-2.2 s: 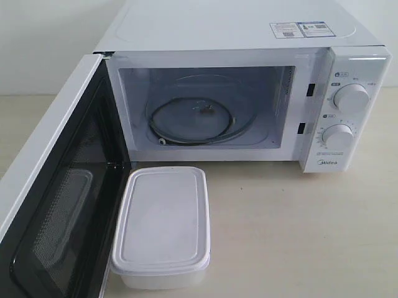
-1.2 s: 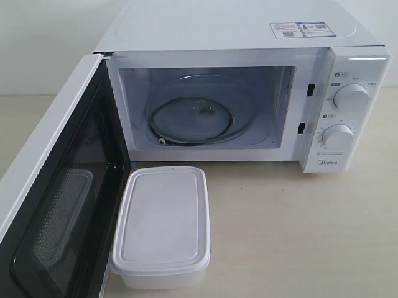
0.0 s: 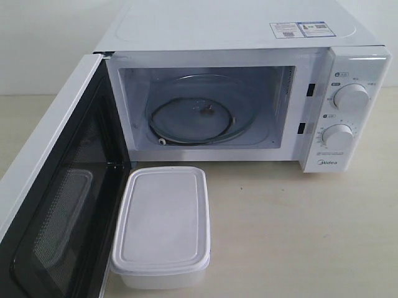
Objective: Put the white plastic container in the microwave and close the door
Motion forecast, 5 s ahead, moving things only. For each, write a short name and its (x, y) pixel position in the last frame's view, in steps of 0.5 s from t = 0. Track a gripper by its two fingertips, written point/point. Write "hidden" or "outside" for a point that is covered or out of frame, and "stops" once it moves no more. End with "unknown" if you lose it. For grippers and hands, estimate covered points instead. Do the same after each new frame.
robot's right gripper: outside outside (292, 154)/(292, 154) (249, 204)/(249, 204) (224, 215)/(224, 215) (234, 205)/(234, 205) (217, 207)/(217, 208) (212, 203)/(224, 213) (194, 204)/(209, 213) (192, 194)/(208, 205) (190, 206)/(205, 218)

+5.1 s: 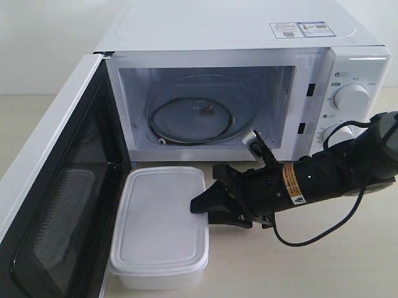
white plastic container: (160, 227) (161, 213) (163, 198) (168, 184) (190, 155) (201, 129) (205, 113) (210, 99) (197, 99) (195, 100) (197, 102)
robot's right gripper: (190, 206)/(204, 218) (192, 208)/(195, 210) (201, 184)/(204, 186) (206, 167)/(209, 169) (234, 149)/(235, 154) (228, 146)/(230, 150) (233, 112)/(234, 117) (227, 100)/(228, 105) (209, 101)/(210, 106) (211, 106)/(212, 110) (210, 99)/(214, 115)

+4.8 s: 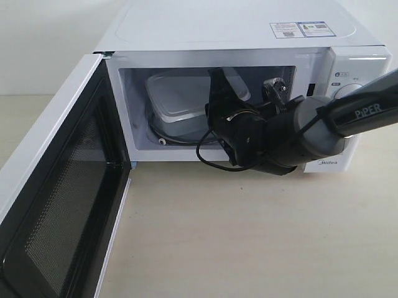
robot's right gripper: (211, 105)/(212, 110) (206, 95)/(213, 123) (190, 107)/(205, 133) (173, 152)/(202, 163) (190, 140)/(191, 140) (188, 116)/(189, 116) (173, 114)/(173, 114) (233, 148)/(234, 148) (251, 138)/(252, 138) (286, 115)/(287, 115) outside

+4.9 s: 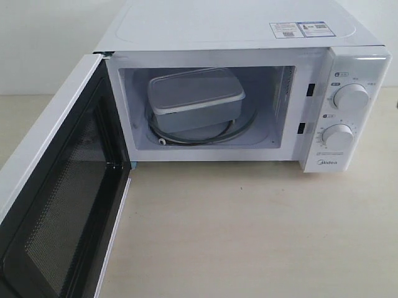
white microwave door: (62, 189) (62, 189) (62, 189) (62, 189) (62, 189) (62, 189) (61, 188) (60, 187) (59, 187) (69, 187) (128, 183)
robot's left gripper: outside outside outside outside outside outside outside outside outside outside (88, 161)/(90, 162)

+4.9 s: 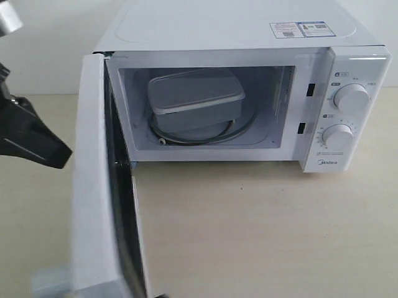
white microwave door: (106, 189) (219, 159) (216, 119) (218, 124) (217, 122) (216, 120) (216, 119) (216, 119) (215, 117) (214, 115) (213, 113)
robot's left gripper: (64, 160)/(66, 160) (168, 127)/(170, 127) (169, 91)/(170, 91) (165, 83)/(167, 83) (165, 87)/(167, 87) (125, 80)/(127, 81) (53, 137)/(55, 138) (46, 164)/(48, 165) (43, 159)/(45, 160) (40, 153)/(42, 154) (40, 152)/(42, 153)
robot's right gripper: outside outside outside outside outside outside (242, 117)/(242, 117) (258, 88)/(258, 88) (262, 81)/(262, 81) (278, 81)/(278, 81) (284, 80)/(284, 80)

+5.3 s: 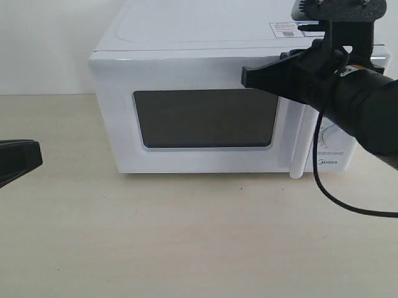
robot's right gripper: (286, 59)/(287, 59) (289, 69)/(290, 68) (364, 71)/(364, 71) (394, 54)/(394, 53) outside outside outside outside outside outside outside

